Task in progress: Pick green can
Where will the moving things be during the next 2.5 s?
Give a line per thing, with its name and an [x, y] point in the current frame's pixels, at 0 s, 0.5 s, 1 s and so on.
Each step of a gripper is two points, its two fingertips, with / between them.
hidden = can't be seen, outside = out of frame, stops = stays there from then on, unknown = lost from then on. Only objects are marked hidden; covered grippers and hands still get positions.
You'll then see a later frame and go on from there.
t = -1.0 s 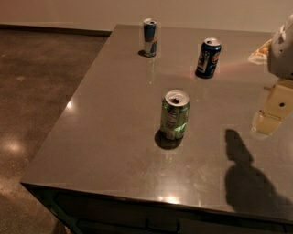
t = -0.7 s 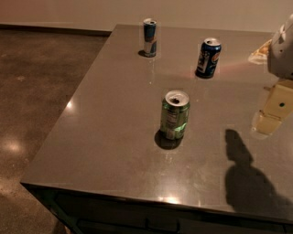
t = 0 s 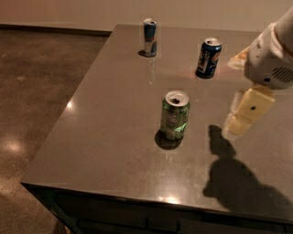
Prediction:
green soda can: [175, 115] [175, 115] [175, 115] [175, 115] [174, 112] [176, 101]
robot gripper: [228, 136]/[229, 64] [206, 139]/[210, 70] [184, 141]/[191, 76] [175, 136]/[182, 83] [170, 122]/[174, 95] [173, 111]/[177, 84]

